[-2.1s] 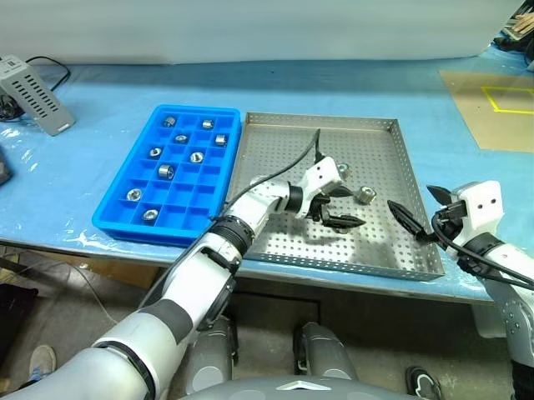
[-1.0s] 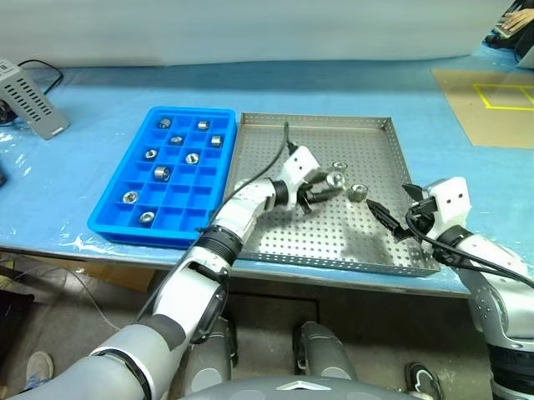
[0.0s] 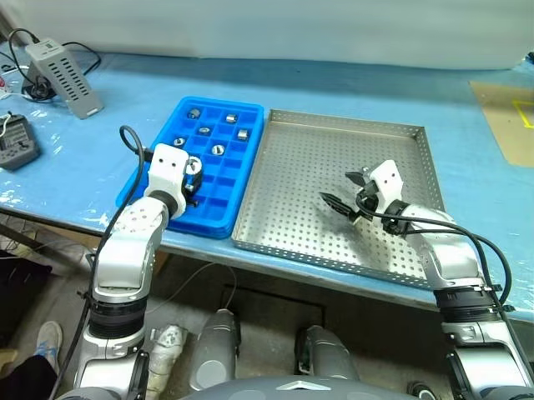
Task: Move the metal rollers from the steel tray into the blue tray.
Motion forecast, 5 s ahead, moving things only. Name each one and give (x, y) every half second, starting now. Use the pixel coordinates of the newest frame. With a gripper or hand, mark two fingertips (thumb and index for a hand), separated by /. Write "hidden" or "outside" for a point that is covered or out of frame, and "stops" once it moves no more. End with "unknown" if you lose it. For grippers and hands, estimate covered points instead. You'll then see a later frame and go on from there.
metal roller: (193, 166) (198, 179) hidden (187, 196) (174, 202) (134, 225) (117, 239) (107, 248) (98, 258) (100, 255) (103, 252)
metal roller: hidden hidden hidden (368, 193) (354, 188) hidden hidden hidden hidden hidden hidden
metal roller: (366, 174) hidden (368, 175) (349, 169) (334, 166) hidden hidden hidden (251, 157) (253, 157) (255, 156)
left gripper: (201, 173)/(186, 164) (204, 182)/(188, 176) (278, 133)/(209, 101) (340, 162)/(310, 147) (338, 171)/(315, 153) (337, 173)/(314, 155) (327, 168)/(304, 153) (317, 161)/(292, 149) (306, 154)/(280, 144) (301, 154)/(275, 148) (294, 162)/(269, 155)
right gripper: (320, 193)/(345, 173) (318, 190)/(343, 171) (342, 177)/(373, 161) (392, 186)/(434, 178) (424, 205)/(476, 204) (451, 235)/(509, 243) (450, 240)/(510, 250) (445, 237)/(503, 247) (440, 234)/(496, 243) (431, 230)/(485, 236) (427, 228)/(479, 232)
human hand on the left: outside outside outside (524, 35)/(518, 31) (496, 24)/(489, 20) outside outside outside outside outside outside

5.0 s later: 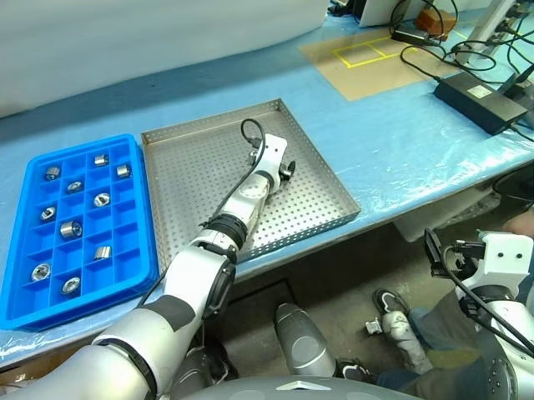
metal roller: (103, 252) (106, 250) (119, 239) (160, 215) (222, 186) hidden hidden (191, 193) (158, 211) (125, 228) (110, 239)
metal roller: hidden hidden (282, 137) (251, 146) (216, 152) (241, 152) (240, 165) (219, 169) (185, 181) (150, 193) (134, 201)
metal roller: (255, 156) (257, 156) hidden (287, 156) hidden (377, 172) (374, 170) (360, 164) hidden hidden hidden
left gripper: (294, 162)/(269, 155) (290, 169)/(272, 162) (298, 142)/(283, 137) (264, 145)/(246, 142) (226, 152)/(209, 148) (253, 150)/(229, 143) (274, 141)/(230, 131) (325, 137)/(287, 127) (317, 140)/(284, 131) (310, 143)/(280, 134) (296, 145)/(271, 137)
right gripper: (427, 228)/(479, 232) (424, 225)/(477, 228) (395, 203)/(439, 201) (357, 189)/(394, 180) (329, 185)/(360, 173) (331, 186)/(362, 174) (343, 192)/(377, 183) (379, 207)/(422, 203) (401, 217)/(451, 217) (424, 228)/(480, 231) (427, 229)/(482, 233)

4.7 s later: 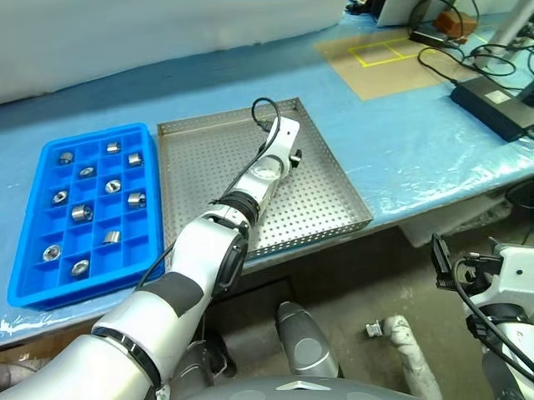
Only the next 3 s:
metal roller: (112, 238) (109, 240) (106, 243) (112, 238) (182, 200) hidden hidden
metal roller: (136, 200) (133, 202) (129, 204) (136, 201) (208, 174) (247, 162) (248, 161)
metal roller: hidden hidden hidden hidden (255, 114) (247, 152) (244, 185)
left gripper: (300, 150)/(272, 142) (294, 141)/(271, 134) (288, 132)/(270, 127) (280, 121)/(265, 117) (267, 120)/(250, 115) (256, 161)/(241, 151) (251, 194)/(238, 181)
right gripper: (435, 233)/(491, 239) (422, 226)/(475, 229) (410, 220)/(459, 218) (386, 208)/(429, 204) (337, 176)/(370, 166) (326, 164)/(356, 151) (330, 170)/(360, 157)

